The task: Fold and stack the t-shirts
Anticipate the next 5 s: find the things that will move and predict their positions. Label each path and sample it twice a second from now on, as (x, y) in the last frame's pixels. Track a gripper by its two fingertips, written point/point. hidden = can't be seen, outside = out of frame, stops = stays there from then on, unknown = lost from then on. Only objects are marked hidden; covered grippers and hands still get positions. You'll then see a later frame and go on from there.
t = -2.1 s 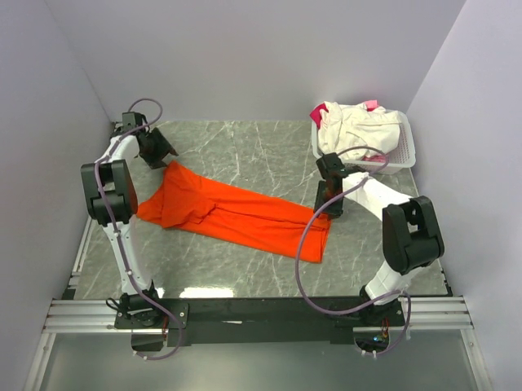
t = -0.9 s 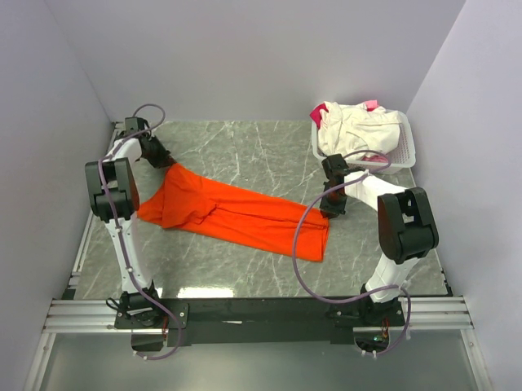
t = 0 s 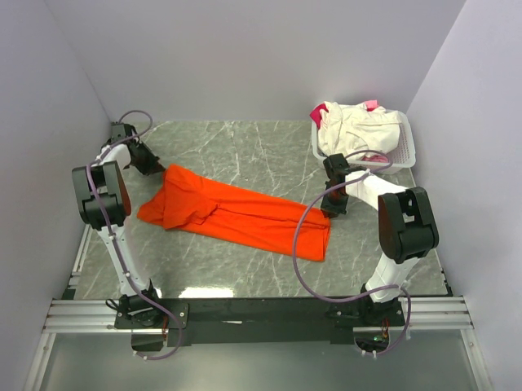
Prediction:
orange t-shirt: (233, 213) (235, 214) (235, 214) (235, 214) (236, 212) (240, 202) stops
robot's left gripper: (165, 169)/(165, 169) (144, 157)/(155, 147) (183, 195)/(195, 185) (184, 212)/(196, 201) (183, 208)/(195, 197) (193, 169)/(206, 162) (191, 169)/(205, 163) (189, 164)/(203, 157) (189, 168)/(203, 161) stops
robot's right gripper: (328, 217)/(328, 217) (331, 218)/(336, 219) (315, 211)/(321, 212) (315, 225)/(319, 226) (312, 227)/(317, 228) (290, 247)/(294, 247) (292, 242)/(299, 243) (295, 246)/(303, 246) (291, 246)/(298, 247) (293, 247)/(297, 248) (296, 250)/(296, 250)

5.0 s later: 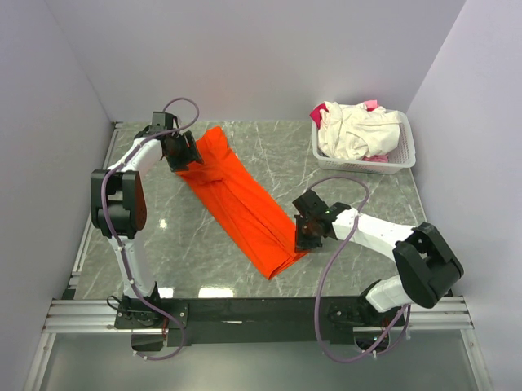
robot's left gripper: (189, 169)/(203, 162) (189, 172)/(203, 166) (189, 174)/(203, 167) (189, 167)/(203, 159) (191, 166)/(205, 158) (189, 169)/(202, 160) (197, 157)/(210, 150) (223, 150)/(236, 147) (226, 145)/(240, 141) (206, 179)/(224, 175) (204, 250)/(222, 242)
robot's right gripper: (296, 250)/(296, 250) (288, 255)/(288, 255) (282, 260)/(282, 260) (282, 258)/(289, 255) (284, 251)/(286, 250) (280, 256)/(282, 256) (269, 260)/(272, 259) (255, 266)/(257, 266) (254, 255)/(262, 252) (283, 274)/(293, 272) (283, 272)/(294, 271)

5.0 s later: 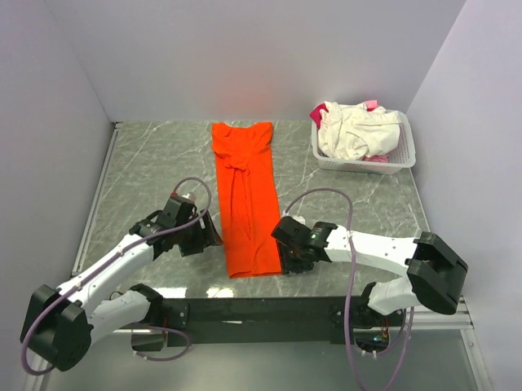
orange t-shirt: (247, 199) (247, 199) (247, 199) (247, 199) (247, 198) (247, 193) (245, 182) (245, 175) (244, 169) stops
robot's left gripper: (204, 250)/(222, 242) (215, 263)/(233, 255) (224, 271)/(237, 266) (234, 270)/(234, 270) (230, 269)/(230, 269) (228, 250)/(228, 250) (224, 223)/(224, 223) (223, 191)/(223, 191) (221, 175)/(221, 175) (213, 186)/(227, 177) (213, 208)/(226, 199)
robot's right gripper: (283, 272)/(294, 271) (280, 268)/(289, 267) (283, 268)/(286, 268) (286, 270)/(286, 270) (286, 269)/(286, 269) (278, 253)/(278, 253) (277, 223)/(277, 223) (273, 186)/(273, 186) (267, 167)/(267, 167) (267, 179)/(278, 180) (274, 204)/(283, 205)

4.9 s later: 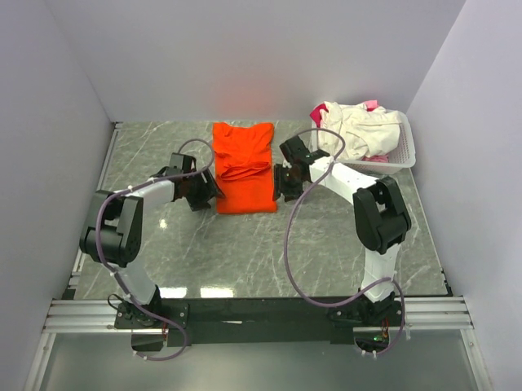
orange t-shirt: (244, 169) (244, 169) (244, 169) (244, 169) (242, 170) (243, 178) (244, 197) (246, 215) (247, 216) (248, 214) (248, 212)
robot's left gripper: (211, 206)/(225, 197) (216, 211)/(228, 203) (217, 210)/(226, 205) (220, 210)/(224, 208) (222, 209)/(222, 209) (220, 211)/(220, 211) (216, 229)/(216, 229) (212, 246)/(212, 246) (217, 232)/(217, 232) (220, 208)/(220, 208) (219, 198)/(219, 198)
robot's right gripper: (274, 199)/(284, 200) (270, 203)/(279, 204) (270, 209)/(279, 210) (272, 210)/(275, 211) (273, 209)/(273, 209) (277, 200)/(277, 200) (279, 226)/(279, 226) (284, 243)/(284, 243) (285, 222)/(285, 222) (284, 196)/(284, 196) (280, 183)/(280, 183)

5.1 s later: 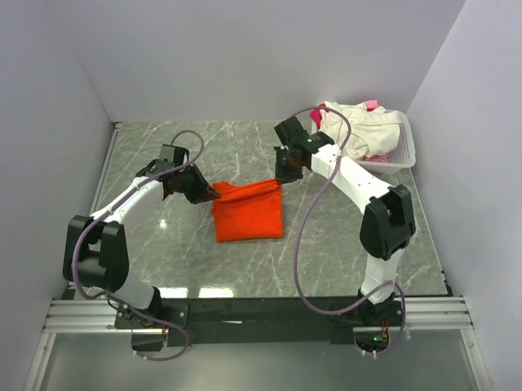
orange t-shirt: (248, 211) (247, 206) (246, 203) (246, 203) (246, 203) (246, 203) (246, 203) (243, 199) (222, 182) (195, 156) (164, 151)
robot's left gripper: (219, 196)/(219, 196) (218, 193)/(218, 193) (203, 185)/(213, 173) (201, 204)/(214, 193) (207, 212)/(220, 202) (210, 207)/(223, 198) (220, 200)/(230, 195) (224, 195)/(224, 195) (199, 169)/(199, 169) (173, 146)/(173, 146) (138, 153)/(138, 153)
robot's right gripper: (279, 182)/(279, 182) (275, 176)/(275, 176) (270, 164)/(279, 164) (268, 177)/(277, 177) (257, 206)/(265, 205) (257, 210)/(264, 210) (257, 210)/(264, 210) (258, 202)/(267, 201) (287, 178)/(298, 178) (299, 169)/(310, 169) (300, 170)/(311, 171)

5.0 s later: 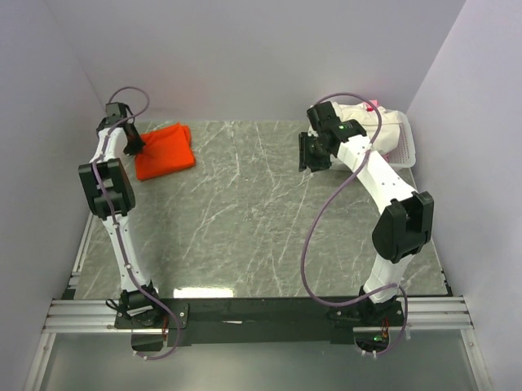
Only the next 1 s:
orange t-shirt: (165, 152) (148, 148) (141, 148)
robot's left gripper: (142, 152)/(142, 152) (124, 149)/(124, 149) (104, 156)/(122, 144)

